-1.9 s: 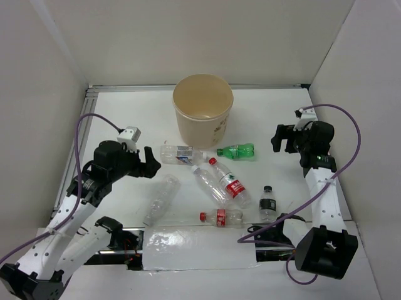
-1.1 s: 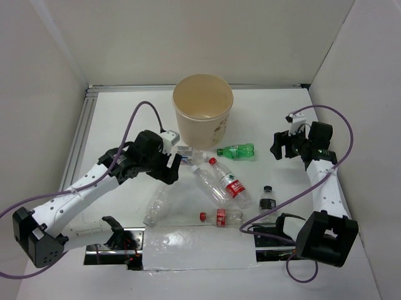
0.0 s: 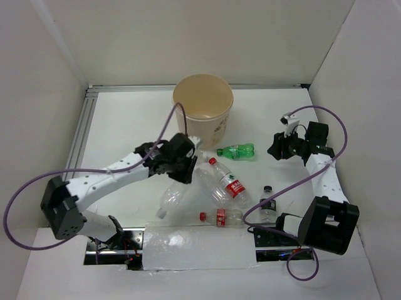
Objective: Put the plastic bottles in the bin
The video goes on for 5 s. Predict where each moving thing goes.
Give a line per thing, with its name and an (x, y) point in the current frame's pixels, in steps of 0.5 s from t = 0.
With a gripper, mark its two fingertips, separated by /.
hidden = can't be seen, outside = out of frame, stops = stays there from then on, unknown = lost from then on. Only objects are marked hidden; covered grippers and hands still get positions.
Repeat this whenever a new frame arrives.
clear unlabeled bottle: (176, 191) (213, 102) (208, 87) (205, 112) (208, 112) (209, 111) (209, 111) (209, 111) (209, 111) (212, 109) (213, 108)
green bottle: (237, 151) (237, 151) (237, 151) (237, 151) (238, 154) (251, 133) (220, 93) (201, 97) (199, 114) stops
clear bottle with blue and white label: (183, 155) (183, 155) (183, 155) (183, 155) (183, 155) (183, 155) (183, 155) (183, 155) (185, 152) (184, 155) (192, 134)
clear bottle with white cap: (211, 186) (211, 186) (211, 186) (212, 186) (212, 186) (212, 186) (212, 186) (212, 186) (212, 186) (210, 192) (208, 199)
robot's left gripper: (185, 178)/(190, 180) (216, 82)/(224, 85) (205, 68)/(214, 69) (190, 71)/(209, 70) (169, 105)/(191, 107) (157, 165)/(176, 161) (165, 168)/(176, 151) (163, 166)/(170, 147) (171, 157)/(178, 139) (174, 160)/(181, 149) (177, 116)/(188, 112)
robot's right gripper: (268, 151)/(275, 147) (261, 153)/(270, 143) (252, 160)/(257, 145) (244, 156)/(245, 139) (240, 160)/(239, 150) (262, 144)/(263, 131) (227, 97)/(228, 83) (215, 94)/(216, 71) (237, 126)/(243, 103) (242, 147)/(248, 129) (235, 163)/(241, 153)

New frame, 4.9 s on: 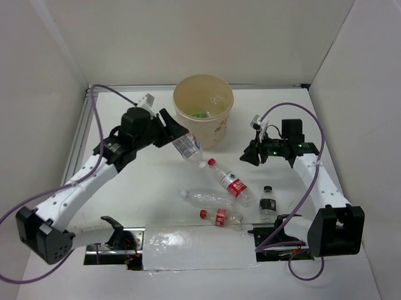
clear bottle with blue and white label: (187, 146) (207, 97) hidden hidden hidden hidden hidden hidden hidden hidden hidden
large bottle with red label: (231, 182) (232, 182) (234, 181) (241, 172) (262, 129) (229, 91) (197, 96) (185, 107) (185, 107) hidden hidden
clear bottle with white cap: (207, 198) (208, 200) (208, 200) (208, 200) (208, 200) (208, 200) (209, 199) (218, 175) (219, 121) (207, 95) (198, 110)
robot's left gripper: (176, 135)/(187, 130) (194, 77)/(208, 74) (182, 82)/(205, 81) (194, 149)/(208, 167) (211, 183)/(217, 204) (214, 183)/(219, 204) (213, 187)/(218, 206) (219, 185)/(222, 195) (218, 92)/(228, 99) (204, 73)/(222, 77) (204, 92)/(225, 103)
robot's right gripper: (239, 158)/(243, 151) (229, 170)/(236, 160) (220, 175)/(231, 166) (225, 174)/(231, 169) (254, 135)/(261, 128) (217, 75)/(222, 66) (200, 79)/(208, 65) (267, 89)/(278, 81) (273, 154)/(283, 150) (271, 166)/(280, 160) (263, 178)/(273, 174)

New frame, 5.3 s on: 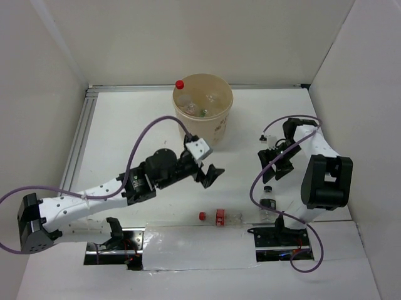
small bottle with black label: (268, 204) (268, 204) (266, 181) (262, 141) (253, 88) (211, 85) (204, 106) (202, 107) (202, 107) (202, 107) hidden
small bottle with red label: (221, 217) (221, 217) (221, 217) (221, 217) (221, 217) (221, 217) (222, 217) (229, 210) (230, 167) (211, 78) (212, 85)
robot's left gripper: (210, 148)/(224, 168) (204, 169)/(217, 189) (201, 174)/(214, 193) (201, 182)/(214, 200) (205, 190)/(222, 190) (201, 207)/(216, 192) (203, 224)/(219, 208) (221, 216)/(232, 206) (221, 168)/(235, 160) (194, 77)/(211, 71) (191, 86)/(214, 83)
robot's right gripper: (264, 183)/(275, 180) (263, 191)/(274, 189) (263, 193)/(269, 192) (264, 127)/(269, 125) (264, 65)/(270, 59) (216, 71)/(224, 62) (246, 101)/(257, 91) (260, 121)/(270, 112) (284, 130)/(285, 130) (281, 147)/(285, 145) (276, 157)/(289, 148)

